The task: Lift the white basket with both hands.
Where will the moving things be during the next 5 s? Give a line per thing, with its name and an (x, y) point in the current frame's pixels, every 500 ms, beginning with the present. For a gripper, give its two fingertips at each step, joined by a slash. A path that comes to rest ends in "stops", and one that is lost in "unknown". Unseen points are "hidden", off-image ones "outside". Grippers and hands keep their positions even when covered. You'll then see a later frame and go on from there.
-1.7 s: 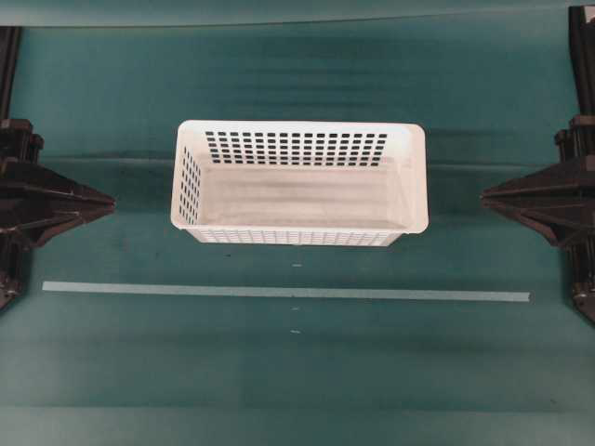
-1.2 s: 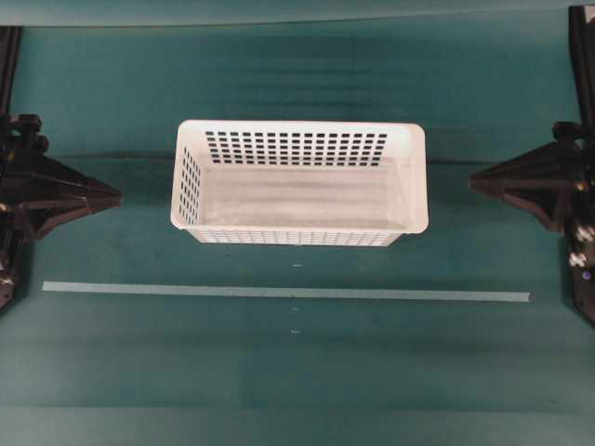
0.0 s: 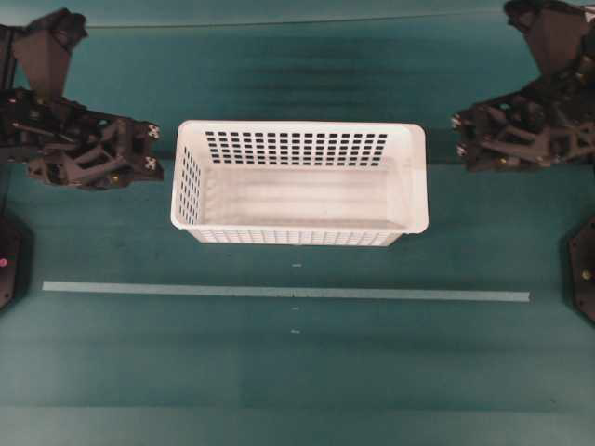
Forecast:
white plastic basket: (299, 183) (299, 183) (299, 183) (299, 183) (299, 183) (299, 183) (299, 183) (298, 183) (297, 182) (299, 181) (299, 200)
robot's left gripper: (170, 166)/(170, 166) (163, 167)/(165, 167) (148, 165)/(199, 160) (158, 174)/(211, 170) (187, 186)/(238, 183) (184, 190)/(234, 188) (188, 190)/(230, 188) (205, 190)/(210, 190) (204, 190)/(209, 190) (204, 183)/(209, 183) (200, 187)/(205, 186)
robot's right gripper: (467, 163)/(468, 163) (455, 141)/(458, 140) (408, 147)/(465, 145) (381, 167)/(440, 170) (367, 183)/(425, 183) (372, 186)/(429, 189) (375, 188)/(425, 191) (388, 187)/(398, 188) (386, 186)/(396, 187) (392, 183)/(402, 184) (394, 192)/(405, 192)

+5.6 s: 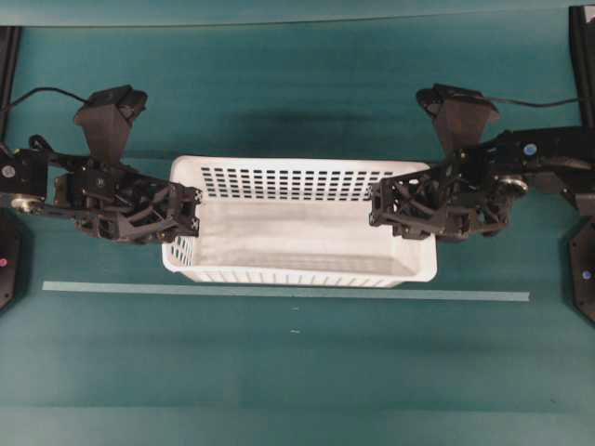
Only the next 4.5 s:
white plastic basket: (299, 222) (302, 251) (302, 265) (301, 271) (300, 274) (300, 271) (299, 266) stops
robot's left gripper: (198, 227)/(203, 227) (205, 262)/(210, 262) (204, 272)/(209, 272) (202, 283)/(207, 283) (205, 284)/(210, 285) (206, 281)/(210, 282) (190, 263)/(235, 273) (180, 269)/(228, 282) (168, 254)/(210, 264) (160, 221)/(176, 249)
robot's right gripper: (398, 233)/(409, 233) (400, 261)/(410, 261) (398, 274)/(409, 274) (392, 282)/(403, 281) (390, 282)/(400, 281) (389, 282)/(400, 281) (360, 277)/(419, 275) (376, 272)/(436, 270) (395, 239)/(450, 236) (409, 218)/(438, 193)

